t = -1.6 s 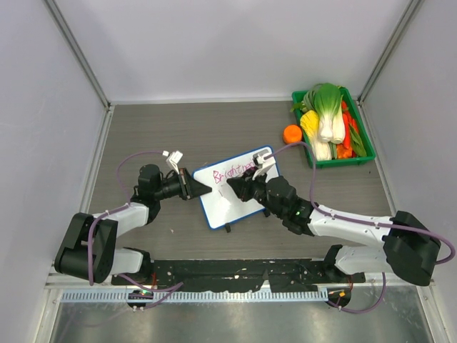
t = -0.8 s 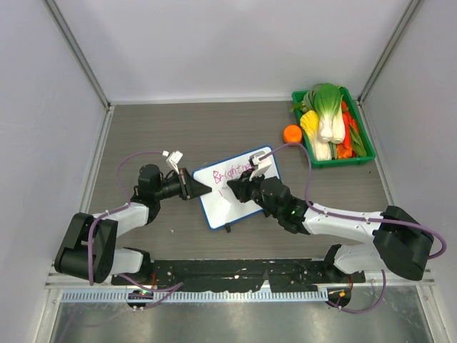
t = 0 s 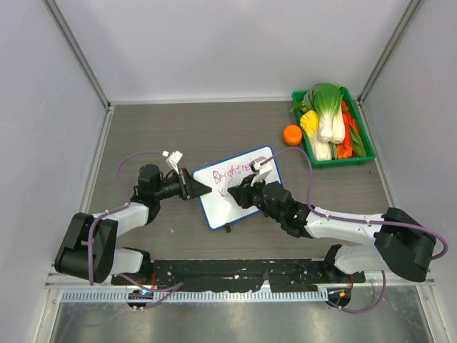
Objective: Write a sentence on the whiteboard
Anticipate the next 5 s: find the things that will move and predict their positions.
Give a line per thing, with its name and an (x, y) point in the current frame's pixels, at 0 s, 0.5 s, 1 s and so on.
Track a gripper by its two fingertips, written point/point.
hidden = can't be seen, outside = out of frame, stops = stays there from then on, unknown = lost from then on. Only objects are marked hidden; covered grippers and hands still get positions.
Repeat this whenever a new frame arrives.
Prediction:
white marker pen with magenta ink: (233, 189) (234, 184) (235, 180) (235, 178) (234, 180) (234, 184) (235, 182) (235, 178) (239, 176) stops
robot's right gripper: (230, 188)/(232, 187) (229, 195)/(231, 194) (227, 186)/(229, 185) (233, 179)/(235, 178) (232, 180)/(234, 179) (232, 184)/(234, 184) (234, 181)/(236, 181) (232, 178)/(234, 178) (237, 177)/(239, 176) stops

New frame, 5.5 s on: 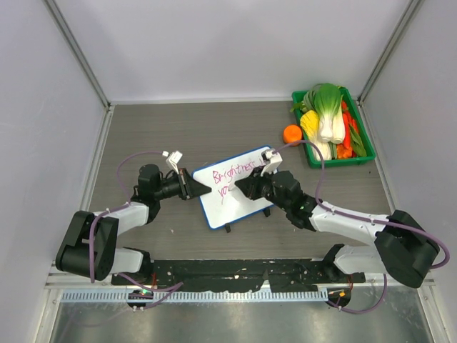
white marker pen with magenta ink: (239, 182) (241, 181) (243, 177) (243, 179) (244, 181) (244, 173) stops
robot's right gripper: (238, 182)/(240, 181) (240, 181)/(242, 181) (241, 177)/(243, 176) (242, 180)/(244, 179) (243, 181)/(245, 181) (243, 173)/(245, 172) (242, 173)/(245, 173) (242, 174)/(245, 174) (244, 179)/(246, 179) (244, 180)/(246, 179) (243, 175)/(246, 174)

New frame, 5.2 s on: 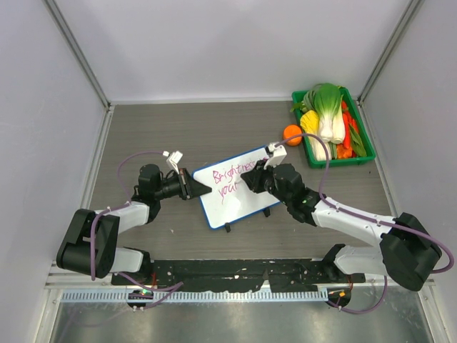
white marker pen with magenta ink: (245, 174) (246, 174) (249, 173) (252, 173) (255, 173) (254, 175) (254, 174) (256, 171) (254, 170) (254, 174) (256, 175)
robot's right gripper: (244, 174)/(246, 174) (244, 174)/(247, 174) (247, 175)/(250, 174) (255, 167)/(258, 166) (253, 174)/(255, 173) (252, 176)/(254, 175) (253, 174)/(255, 174) (255, 170)/(257, 170) (252, 170)/(255, 170) (253, 175)/(255, 175) (255, 176)/(257, 175)

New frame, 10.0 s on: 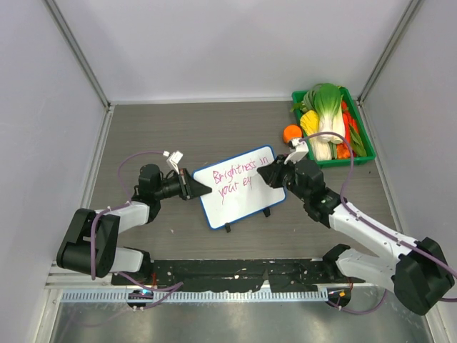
robot's right gripper: (260, 169)/(262, 169) (259, 168)/(261, 168) (260, 171)/(262, 171) (261, 171)/(264, 171) (264, 168)/(266, 168) (262, 168)/(264, 168) (260, 171)/(262, 171) (262, 173)/(264, 173) (264, 172)/(267, 172) (269, 166)/(271, 166) (267, 166)/(270, 166)

